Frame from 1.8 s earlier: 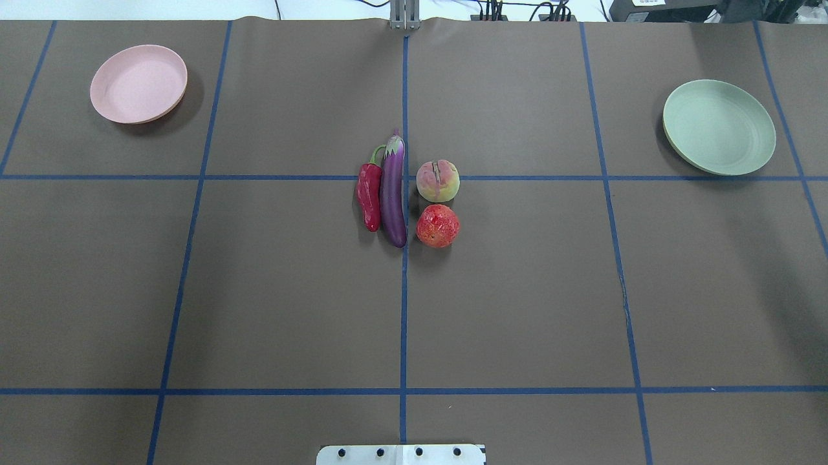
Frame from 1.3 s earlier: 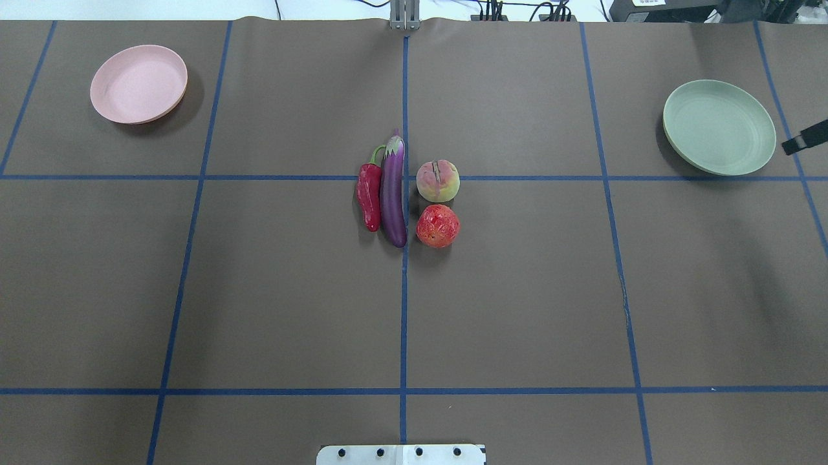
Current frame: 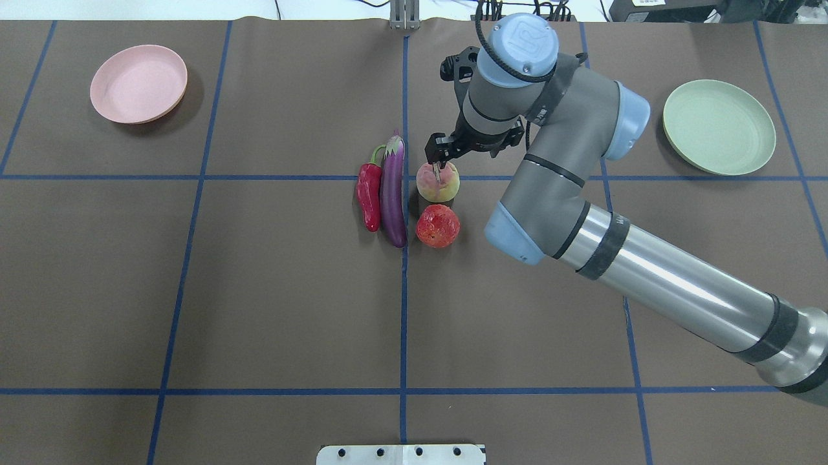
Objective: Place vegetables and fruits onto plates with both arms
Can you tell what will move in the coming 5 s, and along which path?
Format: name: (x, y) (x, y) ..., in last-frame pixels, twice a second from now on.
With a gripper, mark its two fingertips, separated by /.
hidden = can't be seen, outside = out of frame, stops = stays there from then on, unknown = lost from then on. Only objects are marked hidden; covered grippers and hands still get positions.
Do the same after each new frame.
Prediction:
yellow-pink peach: (437, 181) (437, 181) (437, 181) (437, 181) (437, 181) (439, 182) (447, 170) (499, 135) (612, 112) (731, 111) (736, 149)
robot's right gripper: (439, 164)/(485, 153) (422, 174)/(468, 162) (421, 181)/(465, 168) (416, 179)/(460, 166) (413, 180)/(457, 167) (415, 189)/(458, 176) (419, 189)/(459, 176) (465, 146)/(503, 133) (605, 123)/(636, 104) (714, 128)/(739, 108) (707, 117)/(740, 99)

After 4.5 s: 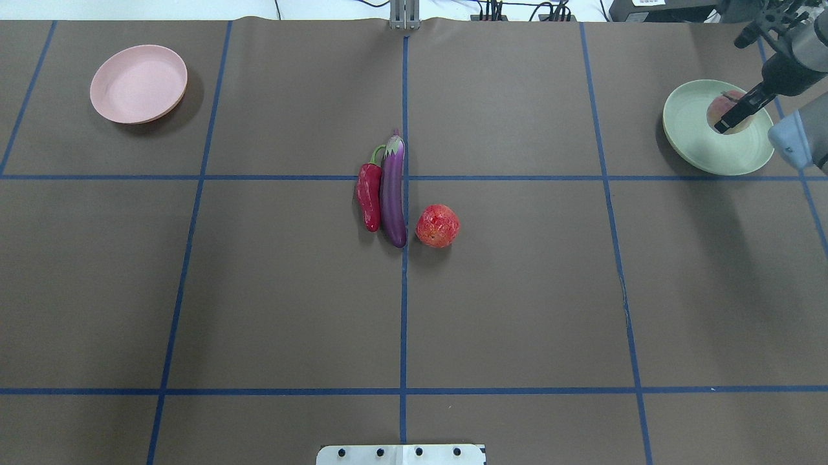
yellow-pink peach: (731, 111) (736, 149) (735, 142) (718, 128) stops
red pomegranate: (437, 226) (437, 226) (437, 226) (437, 226) (437, 226) (437, 226) (451, 197) (537, 149) (655, 100) (710, 90) (733, 99)
robot's right gripper: (714, 128)/(739, 108) (707, 117)/(740, 99) (569, 123)/(612, 114) (431, 184)/(480, 177) (411, 220)/(459, 212) (414, 231)/(459, 222) (425, 212)/(464, 202) (505, 137)/(543, 123) (648, 98)/(677, 81) (711, 92)/(736, 76) (724, 85)/(757, 76)

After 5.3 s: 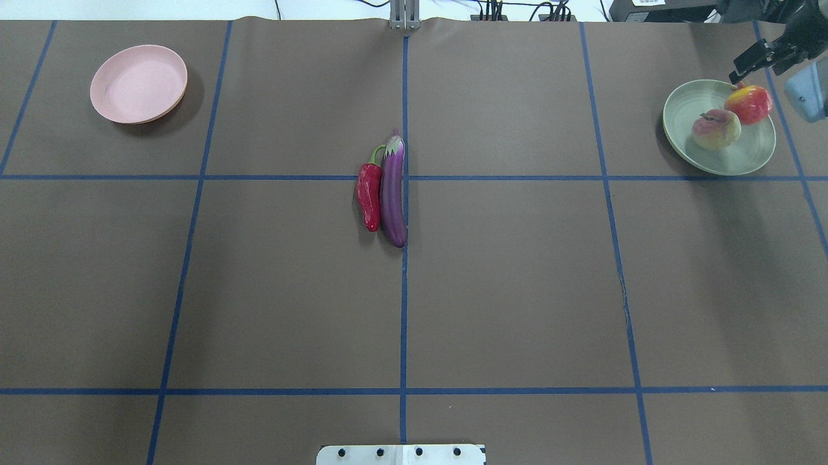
red pomegranate: (748, 105) (737, 99) (727, 95) stops
red chili pepper: (370, 192) (370, 192) (370, 192) (370, 192) (370, 192) (370, 192) (370, 192) (368, 193) (366, 197) (348, 165) (264, 89)
robot's left gripper: outside outside outside outside (84, 141)/(130, 145) (264, 179)/(312, 176) (323, 193)/(369, 189) (336, 191)/(379, 188) (350, 195)/(368, 194) (351, 177)/(366, 176) (266, 93)/(281, 95)
robot's right gripper: (731, 79)/(771, 71) (777, 90)/(820, 83) outside outside stops

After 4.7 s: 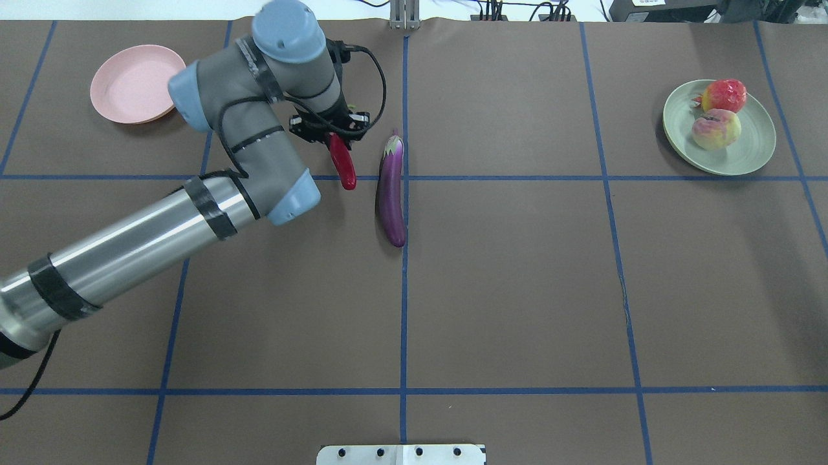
red chili pepper: (339, 147) (233, 83) (142, 65) (133, 75) stops
purple eggplant: (392, 190) (392, 190) (392, 190) (392, 190) (392, 190) (392, 190) (392, 190) (392, 190) (392, 183) (360, 144) (261, 70)
robot's left gripper: (335, 151)/(350, 151) (223, 72)/(238, 76) (138, 51)/(157, 59) (135, 37)/(180, 53) (240, 89)/(287, 91) (336, 166)/(382, 162) (360, 192)/(404, 188) (371, 204)/(407, 201) (384, 203)/(405, 201) (373, 163)/(391, 162) (260, 76)/(278, 80)

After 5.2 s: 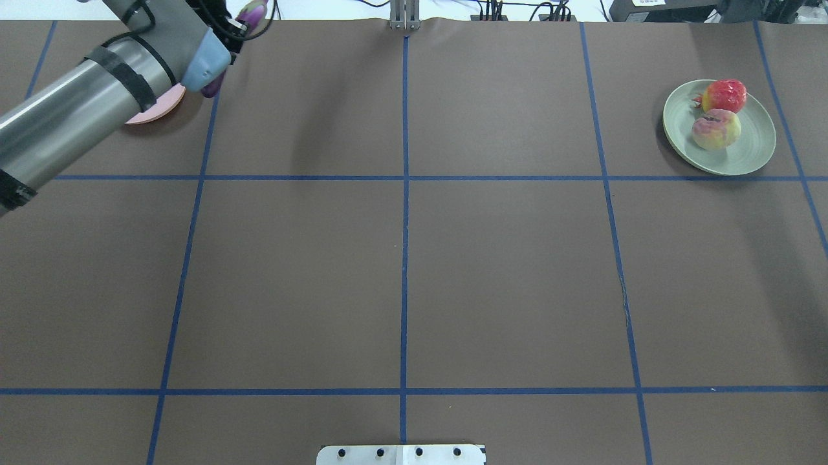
purple eggplant: (228, 45) (155, 35) (153, 66) (146, 69) stops
robot's left gripper: (212, 55)/(230, 61) (140, 54)/(157, 63) (143, 78)/(159, 89) (119, 55)/(156, 78) (78, 39)/(120, 55) outside/(22, 70) outside outside outside outside outside

